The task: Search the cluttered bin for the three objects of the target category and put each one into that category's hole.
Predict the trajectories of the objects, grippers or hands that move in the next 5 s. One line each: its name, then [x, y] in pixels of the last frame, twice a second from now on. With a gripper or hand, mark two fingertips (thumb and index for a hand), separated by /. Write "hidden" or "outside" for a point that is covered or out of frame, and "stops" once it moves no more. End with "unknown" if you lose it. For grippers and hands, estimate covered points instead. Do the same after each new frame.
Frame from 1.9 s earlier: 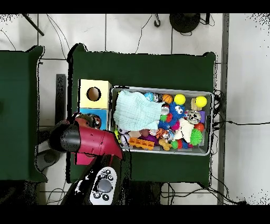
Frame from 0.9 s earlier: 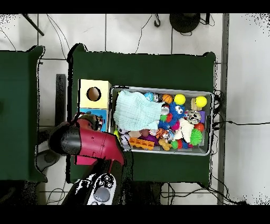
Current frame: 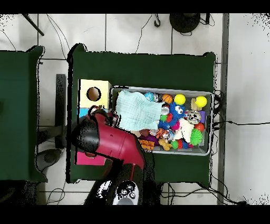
light blue cloth: [136, 111] [136, 111] [136, 111] [136, 111] [136, 111] [136, 111] [136, 111] [136, 111] [136, 110] [139, 108] [144, 105]
gripper: [105, 106]/[114, 110] [132, 100]/[140, 104] [143, 98]/[151, 102] [136, 97]/[144, 101] [133, 98]/[141, 101] [133, 102]/[141, 104] [134, 106]/[142, 108] [138, 106]/[138, 106] [138, 105]/[138, 105] [141, 104]/[141, 104] [151, 103]/[151, 103]

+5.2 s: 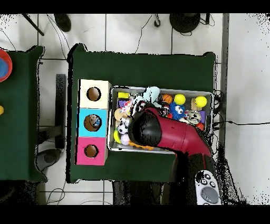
light blue cloth: [147, 104] [152, 104] [161, 105] [165, 106] [166, 106] [171, 108] [179, 111] [186, 113] [186, 111] [177, 111] [174, 112]
orange plate: [1, 65] [1, 65] [1, 48] hidden hidden hidden [1, 76] stops
yellow cup: [0, 110] [0, 110] [0, 110] [0, 110] [0, 110] [0, 110] [0, 110] [0, 110] [1, 118] [1, 152] [3, 156]
gripper: [153, 103]/[153, 103] [159, 102]/[159, 102] [170, 105]/[170, 105] [174, 107]/[174, 107] [175, 105]/[175, 105] [179, 108]/[179, 108] [189, 112]/[189, 112] [200, 114]/[200, 114] [198, 112]/[198, 112] [189, 110]/[197, 111] [190, 108]/[199, 110]

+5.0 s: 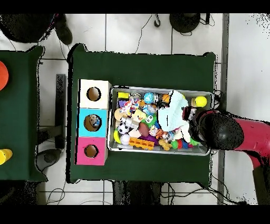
orange plate: [1, 75] [1, 78] [1, 102] [3, 129] stops
green bowl: hidden hidden hidden hidden hidden [40, 24] [37, 24] [33, 25] [28, 23] [14, 32] [4, 49]
magenta bowl: hidden hidden hidden hidden hidden [38, 21] [35, 21] [33, 22] [28, 20] [14, 27] [3, 47]
human hand: outside outside outside outside outside outside outside [45, 20]/[45, 29] [40, 20]/[39, 28] [24, 25]/[24, 35] [10, 41]/[14, 52]
gripper: [190, 108]/[199, 110] [187, 108]/[197, 110] [174, 104]/[184, 105] [158, 97]/[168, 97] [147, 96]/[156, 96] [145, 98]/[154, 98] [150, 93]/[158, 93] [151, 87]/[159, 87] [149, 85]/[157, 85] [150, 94]/[158, 94] [157, 97]/[165, 97]

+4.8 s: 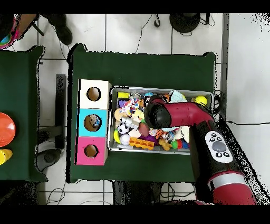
green bowl: [3, 39] [4, 61] [1, 97] [2, 98] stops
magenta bowl: [4, 33] [3, 57] [11, 52] [22, 34] [28, 20] [29, 14] hidden hidden hidden hidden hidden
human hand: [13, 30]/[13, 40] [10, 50]/[17, 62] [21, 45]/[30, 55] [35, 27]/[38, 37] [41, 18]/[42, 28] outside outside outside outside outside outside
gripper: [153, 96]/[161, 96] [159, 97]/[167, 98] [160, 99]/[168, 99] [157, 103]/[165, 104] [155, 108]/[163, 108] [154, 107]/[162, 107] [152, 106]/[160, 106] [154, 102]/[162, 103] [151, 99]/[159, 99] [145, 100]/[153, 99] [134, 98]/[141, 95]

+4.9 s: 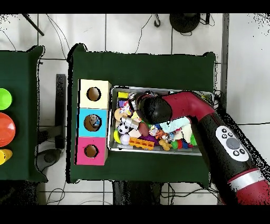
gripper: [134, 98]/[141, 95] [126, 96]/[133, 90] [128, 89]/[134, 83] [127, 82]/[133, 75] [129, 81]/[136, 74] [135, 79]/[141, 72] [142, 74]/[147, 66] [147, 68]/[152, 60] stops

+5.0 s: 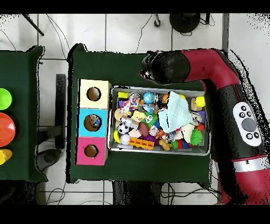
gripper: [147, 68]/[152, 59] [148, 67]/[153, 59] [149, 67]/[154, 58] [150, 68]/[154, 59] [149, 69]/[152, 60] [150, 71]/[153, 62] [152, 75]/[154, 66] [148, 77]/[150, 68] [142, 75]/[144, 66] [146, 79]/[148, 71] [158, 89]/[160, 81]

